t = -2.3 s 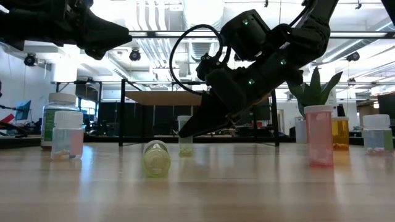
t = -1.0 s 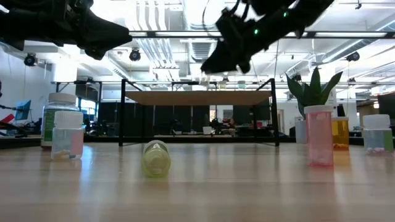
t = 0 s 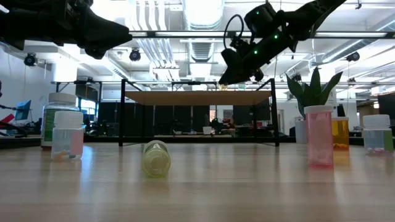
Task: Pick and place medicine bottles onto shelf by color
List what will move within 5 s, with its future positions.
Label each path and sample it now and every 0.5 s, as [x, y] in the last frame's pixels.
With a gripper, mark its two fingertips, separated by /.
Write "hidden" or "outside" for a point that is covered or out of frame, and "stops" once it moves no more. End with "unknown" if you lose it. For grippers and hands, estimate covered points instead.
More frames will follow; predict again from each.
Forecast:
robot's right gripper: [219, 83]/[223, 84] [221, 83]/[224, 84] [221, 83]/[225, 84] [221, 83]/[225, 84] [220, 81]/[224, 82] [214, 74]/[218, 75] [217, 84]/[221, 85] [221, 85]/[225, 86] [218, 83]/[224, 85] [217, 80]/[224, 82] [216, 66]/[225, 71]

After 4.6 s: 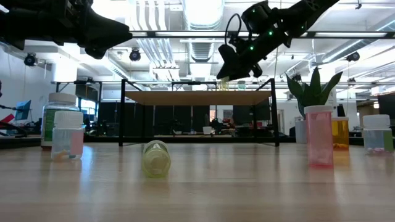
yellow translucent bottle: [156, 158] [156, 158] [156, 158] [156, 158] [156, 158] [156, 158] [172, 158] [194, 155] [196, 138] [192, 78] [200, 49]
robot's left gripper: [130, 36]/[127, 30] [130, 36]/[127, 30] [130, 36]/[127, 30] [130, 36]/[127, 28] [126, 29]/[121, 21] [125, 31]/[121, 23] stops
robot's right gripper: [217, 77]/[224, 79] [218, 61]/[228, 66] [226, 16]/[231, 29] [209, 52]/[218, 69] [176, 118]/[197, 127] [158, 125]/[184, 137] [152, 156]/[180, 163] [180, 167]/[194, 166] [185, 149]/[191, 149] [177, 78]/[183, 81] [208, 23]/[211, 27]

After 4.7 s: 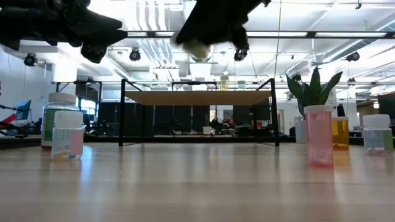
yellow translucent bottle: [191, 45] [206, 52] [222, 59] [227, 62] [231, 67] [226, 73] [224, 79] [225, 80] stops
robot's right gripper: [181, 42]/[185, 47] [220, 30]/[224, 34] [214, 53]/[217, 56] [216, 59]/[219, 62] [225, 60]/[228, 62] [220, 69]/[224, 71] [218, 72]/[222, 73] [219, 79]/[223, 80] [219, 77]/[224, 78] [219, 74]/[225, 76] [223, 67]/[230, 70]

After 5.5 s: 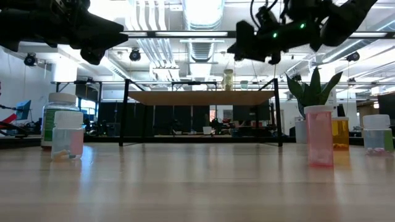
robot's left gripper: [126, 37]/[122, 30] [127, 32]/[123, 23] [95, 24]/[86, 9] outside outside outside outside outside outside outside outside
robot's right gripper: [227, 51]/[236, 55] [236, 23]/[242, 29] [242, 7]/[246, 15] [243, 6]/[247, 15] [244, 2]/[247, 12] stops

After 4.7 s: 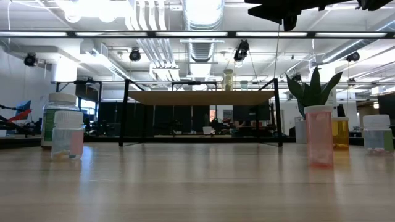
white medicine bottle: hidden hidden hidden hidden hidden hidden [60, 3] [95, 7] [119, 22] [139, 41] [159, 59]
robot's left gripper: outside outside outside outside outside outside outside [110, 1]/outside outside [165, 27]/[174, 26] [158, 55]/[166, 54]
robot's right gripper: [244, 2]/[247, 12] [244, 1]/[247, 12] [238, 9]/[242, 19] [235, 4]/[238, 15] [234, 3]/[238, 13] [234, 2]/[238, 12] outside/[238, 9] outside/[238, 5] outside/[238, 2] stops

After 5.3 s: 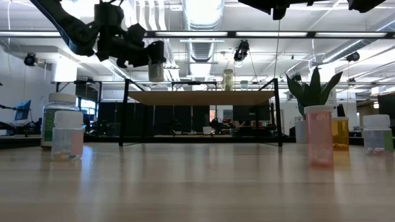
white medicine bottle: [156, 66] [164, 80] [160, 83] stops
robot's left gripper: [156, 63]/[164, 62] [161, 78]/[170, 78] [156, 81]/[168, 81] [148, 70]/[160, 70] [136, 41]/[146, 37] [132, 43]/[138, 35] [129, 50]/[134, 43] [117, 64]/[121, 58] [106, 68]/[109, 62] [84, 78]/[84, 75] [69, 85]/[66, 83]
robot's right gripper: outside outside outside outside outside/[237, 2] outside/[237, 3] outside/[237, 7] outside/[237, 6] outside/[237, 8] stops

